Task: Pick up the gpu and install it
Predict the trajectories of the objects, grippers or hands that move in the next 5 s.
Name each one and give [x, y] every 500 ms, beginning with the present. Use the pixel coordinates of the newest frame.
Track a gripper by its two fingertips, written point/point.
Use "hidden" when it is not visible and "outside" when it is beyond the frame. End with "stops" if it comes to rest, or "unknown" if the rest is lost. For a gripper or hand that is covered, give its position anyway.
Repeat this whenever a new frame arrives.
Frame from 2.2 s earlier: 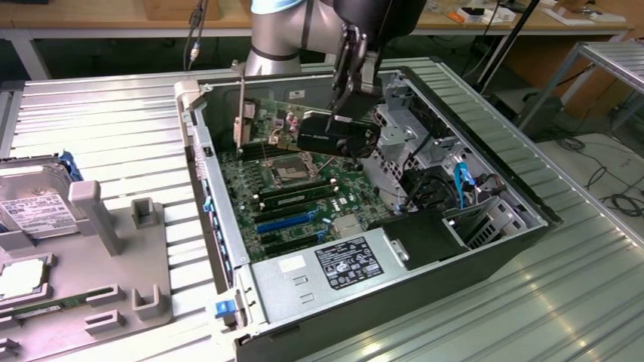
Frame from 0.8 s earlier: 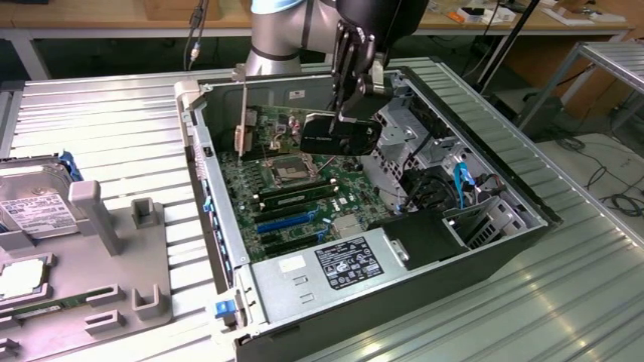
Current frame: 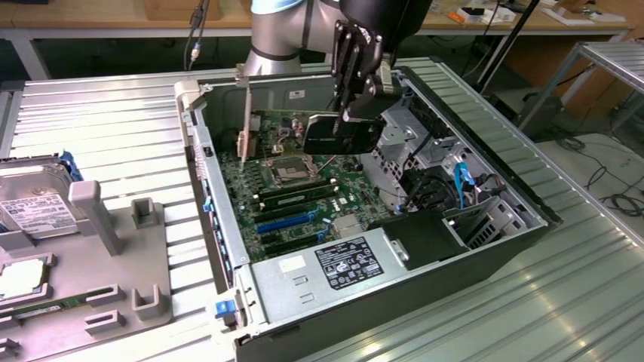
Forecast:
green graphics card with black cooler: [312, 133] [314, 134] [316, 136] [318, 138] [319, 140] [320, 142] [320, 144] [320, 146] stops

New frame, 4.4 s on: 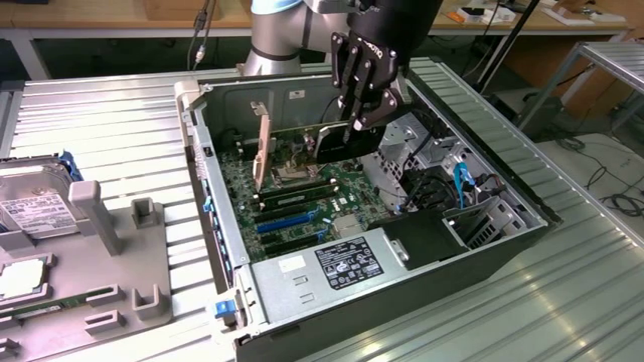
green graphics card with black cooler: [319, 150] [319, 151] [318, 152] [318, 153] [318, 155] [315, 155] [314, 155] [313, 157] [312, 158] [311, 161] [311, 163]
gripper: [342, 128]/[349, 137] [342, 129]/[349, 138] [342, 131]/[348, 140] [342, 132]/[348, 141] [341, 134]/[347, 143] [339, 132]/[345, 142] [337, 134]/[343, 143] [336, 135]/[342, 145] [335, 137]/[341, 146] [334, 140]/[339, 150] [333, 143]/[338, 153]

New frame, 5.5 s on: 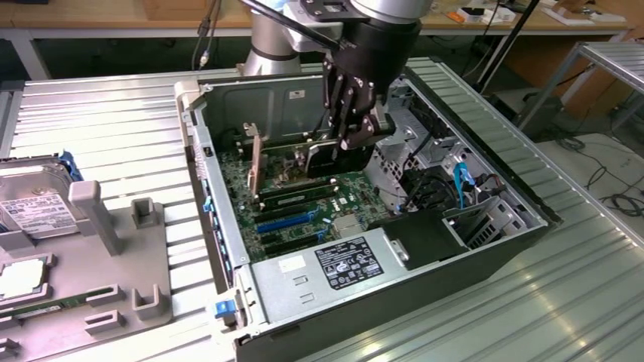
green graphics card with black cooler: [310, 165] [309, 167] [309, 170] [309, 172] [308, 175] [307, 176] [307, 177] [305, 180] [304, 182] stops
gripper: [333, 145]/[338, 155] [332, 148]/[337, 158] [332, 151]/[337, 161] [331, 152]/[336, 162] [330, 154]/[335, 164] [330, 156]/[335, 165] [329, 158]/[334, 167] [326, 160]/[331, 170] [325, 162]/[330, 171] stops

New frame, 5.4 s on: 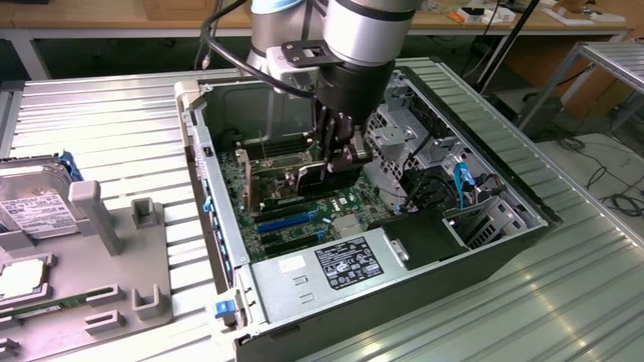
green graphics card with black cooler: [301, 185] [299, 186] [297, 188] [294, 189] [293, 191] [291, 192] [289, 193] [288, 195] stops
gripper: [322, 166]/[326, 175] [320, 166]/[324, 175] [318, 168]/[322, 177] [315, 169]/[319, 179] [313, 170]/[317, 180] [311, 173]/[315, 182] [309, 175]/[313, 184] [308, 176]/[311, 185] [307, 178]/[311, 187] stops

